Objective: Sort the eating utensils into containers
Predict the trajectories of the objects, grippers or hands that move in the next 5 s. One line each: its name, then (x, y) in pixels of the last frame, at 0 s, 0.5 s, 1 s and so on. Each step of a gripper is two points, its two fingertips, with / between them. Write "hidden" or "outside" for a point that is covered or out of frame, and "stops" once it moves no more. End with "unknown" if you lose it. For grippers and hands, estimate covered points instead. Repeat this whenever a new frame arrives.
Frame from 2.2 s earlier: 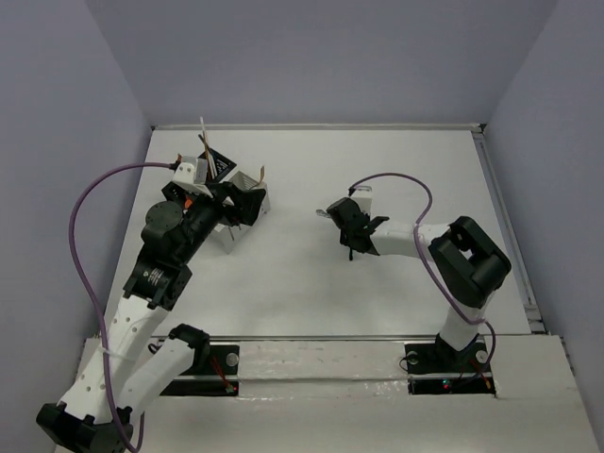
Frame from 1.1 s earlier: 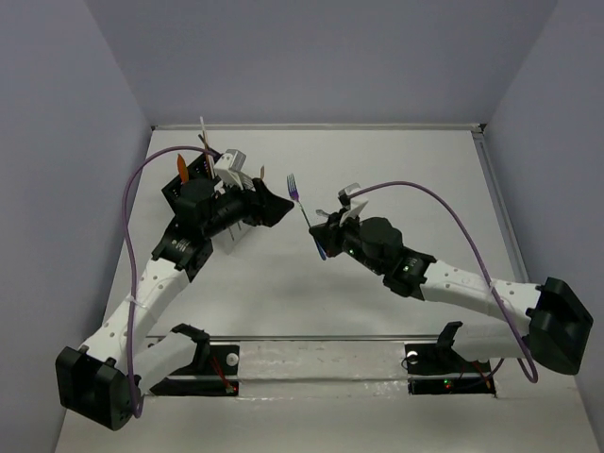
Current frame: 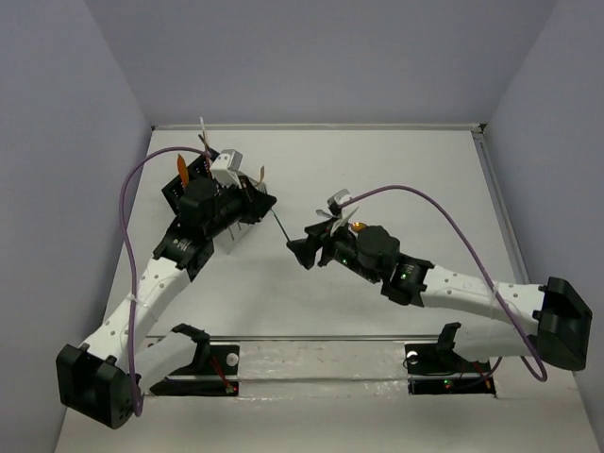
iridescent purple-blue fork: (280, 225) (248, 190) (229, 166) (226, 167) (239, 172) stops
gold-bowled spoon with silver handle: (343, 222) (343, 222) (343, 222) (343, 222) (343, 222) (343, 222) (343, 222) (346, 219) (347, 213) (353, 204) (357, 201)
robot's left gripper: (273, 197)/(273, 197) (227, 164)/(227, 164) (208, 140)/(208, 140) (211, 138)/(211, 138) (202, 148)/(235, 142) (210, 139)/(242, 134) (226, 175)/(255, 176) (228, 175)/(256, 180) (231, 176)/(259, 182) (236, 178)/(263, 184) (239, 179)/(265, 185)
robot's right gripper: (287, 241)/(304, 228) (324, 249)/(344, 235) (342, 254)/(362, 241) (343, 256)/(364, 246) (338, 259)/(361, 253) (337, 248)/(362, 247) (324, 237)/(348, 239) (330, 212)/(353, 218) (338, 206)/(356, 208) (344, 197)/(364, 204) (352, 192)/(367, 199)

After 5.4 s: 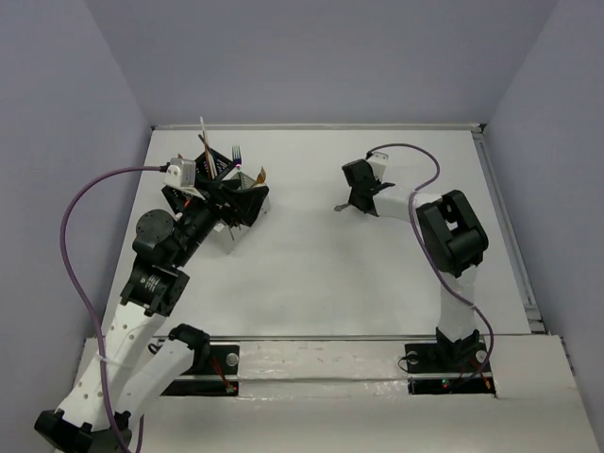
gold-bowled spoon with silver handle: (361, 199) (367, 206) (359, 209) (331, 214) (299, 230) (298, 233) (284, 222) (189, 151) hidden hidden hidden
robot's left gripper: (240, 179)/(266, 186) (240, 179)/(267, 186) (254, 184)/(279, 188) (271, 196)/(293, 198) (276, 203)/(294, 203) (288, 206)/(288, 206) (271, 195)/(271, 195) (188, 153)/(188, 153) (178, 171)/(178, 171) (182, 176)/(196, 172) (178, 163)/(214, 153)
robot's right gripper: (360, 199)/(366, 200) (366, 211)/(372, 212) (375, 225)/(375, 225) (319, 224)/(319, 224) (301, 231)/(301, 231) (298, 234)/(298, 234) (299, 233)/(321, 219) (331, 253)/(353, 240) (343, 254)/(365, 243) (344, 254)/(366, 243) (359, 243)/(386, 234)

